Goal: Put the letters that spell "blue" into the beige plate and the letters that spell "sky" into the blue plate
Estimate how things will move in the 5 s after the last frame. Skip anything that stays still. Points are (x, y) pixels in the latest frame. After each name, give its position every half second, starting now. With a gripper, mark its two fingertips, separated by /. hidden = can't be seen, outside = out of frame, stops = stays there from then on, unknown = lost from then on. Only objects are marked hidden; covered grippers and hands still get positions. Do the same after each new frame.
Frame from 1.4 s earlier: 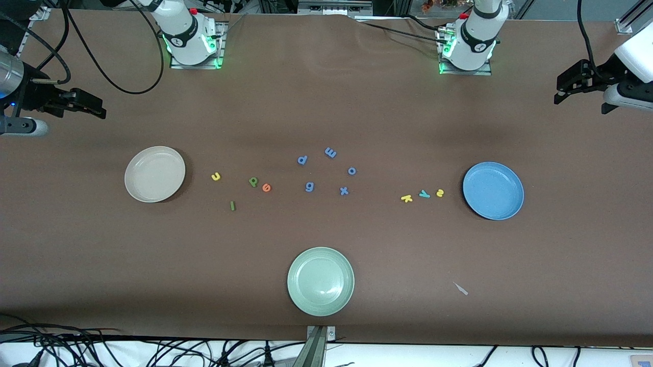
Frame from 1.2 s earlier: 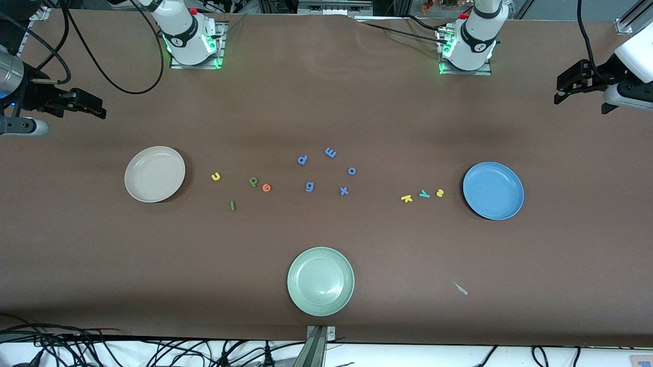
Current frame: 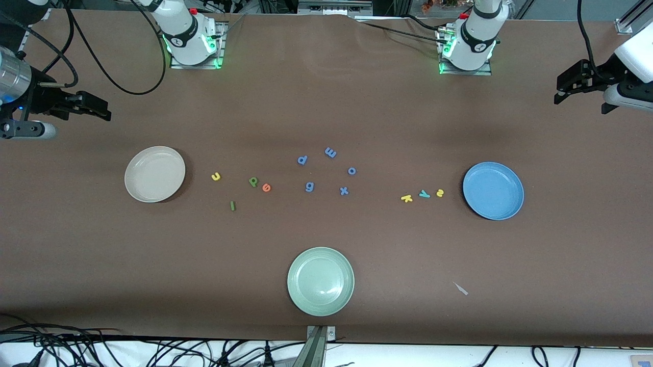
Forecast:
green letter l: (233, 206) (233, 206) (233, 206) (233, 206) (233, 206) (233, 206) (233, 206) (233, 206) (227, 205) (216, 204) (209, 203)
robot's left gripper: (557, 100)/(600, 109) (557, 100)/(600, 109) (557, 99)/(600, 108) (556, 98)/(599, 107) (564, 102)/(606, 110) (532, 113)/(569, 124) (495, 148)/(527, 158) (463, 171)/(490, 180) (440, 189)/(465, 197) (427, 193)/(451, 201) (431, 185)/(453, 192)
robot's right gripper: (70, 117)/(108, 117) (67, 124)/(105, 124) (67, 124)/(105, 125) (69, 126)/(107, 126) (130, 171)/(163, 167) (194, 190)/(222, 187) (216, 196)/(242, 194) (220, 199)/(244, 197) (229, 201)/(240, 201) (233, 202)/(235, 202) (188, 193)/(191, 192)

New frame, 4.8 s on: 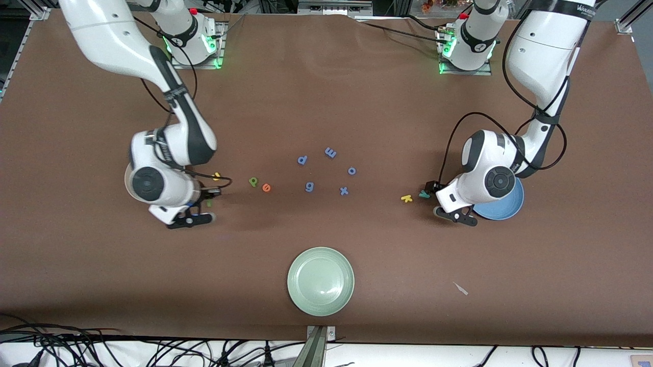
green letter l: (209, 203) hidden hidden hidden hidden hidden hidden hidden (174, 161) hidden hidden
yellow letter s: hidden hidden (440, 193) hidden hidden hidden hidden hidden (489, 197) stops
robot's left gripper: (429, 190)/(453, 198) (433, 182)/(452, 189) (436, 187)/(453, 193) (435, 190)/(451, 196) (433, 190)/(446, 195) (436, 192)/(444, 196) (443, 195)/(449, 197) (496, 190)/(502, 193) (471, 190)/(489, 198) (417, 190)/(435, 199) (414, 193)/(431, 201)
robot's right gripper: (207, 197)/(210, 196) (166, 185)/(169, 184) (164, 168)/(172, 166) (180, 174)/(204, 163) (200, 179)/(223, 166) (206, 180)/(223, 170) (213, 178)/(219, 175) (182, 179)/(189, 176) (155, 173)/(164, 170) (164, 180)/(190, 170) (211, 185)/(236, 173)

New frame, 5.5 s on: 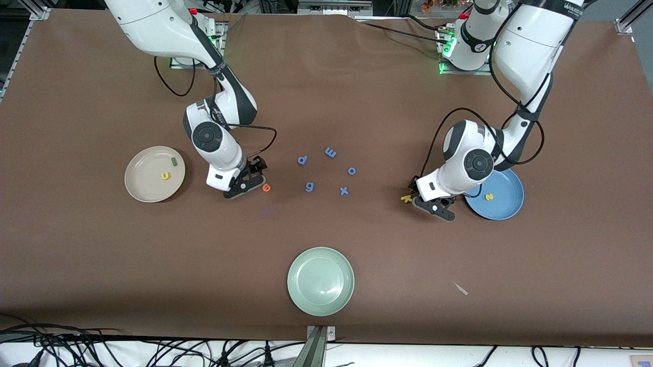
robot's left gripper: (412, 191)/(431, 200) (415, 190)/(434, 200) (419, 192)/(432, 199) (421, 193)/(431, 198) (468, 192)/(479, 197) (480, 179)/(498, 187) (426, 184)/(446, 192) (391, 190)/(410, 201) (393, 193)/(412, 205) stops
robot's right gripper: (236, 184)/(259, 173) (245, 184)/(258, 178) (242, 184)/(250, 181) (175, 182)/(184, 179) (152, 174)/(165, 170) (176, 183)/(203, 174) (222, 190)/(247, 180) (247, 191)/(272, 182) (253, 193)/(275, 185) (263, 190)/(271, 187) (235, 192)/(243, 189)

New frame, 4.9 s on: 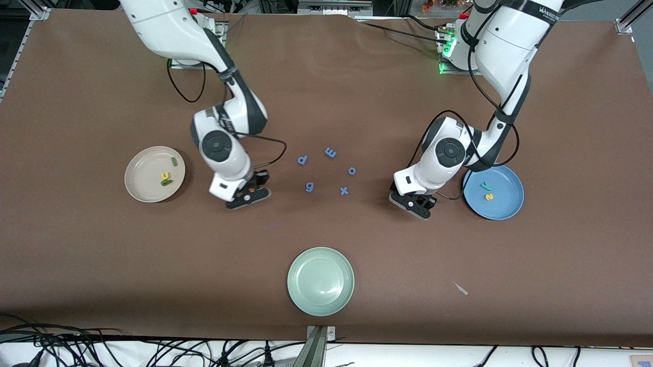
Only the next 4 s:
robot's left gripper: (395, 196)/(413, 207) (395, 200)/(412, 209) (398, 203)/(408, 209) (413, 209)/(423, 214) (483, 181)/(494, 186) (490, 163)/(512, 172) (497, 160)/(527, 172) (531, 117)/(572, 126) (553, 106)/(595, 109)
robot's right gripper: (251, 191)/(258, 188) (176, 185)/(185, 183) (148, 174)/(161, 172) (145, 176)/(173, 172) (142, 174)/(172, 168) (141, 161)/(173, 156) (88, 128)/(125, 125) (69, 112)/(109, 109) (70, 120)/(110, 117)

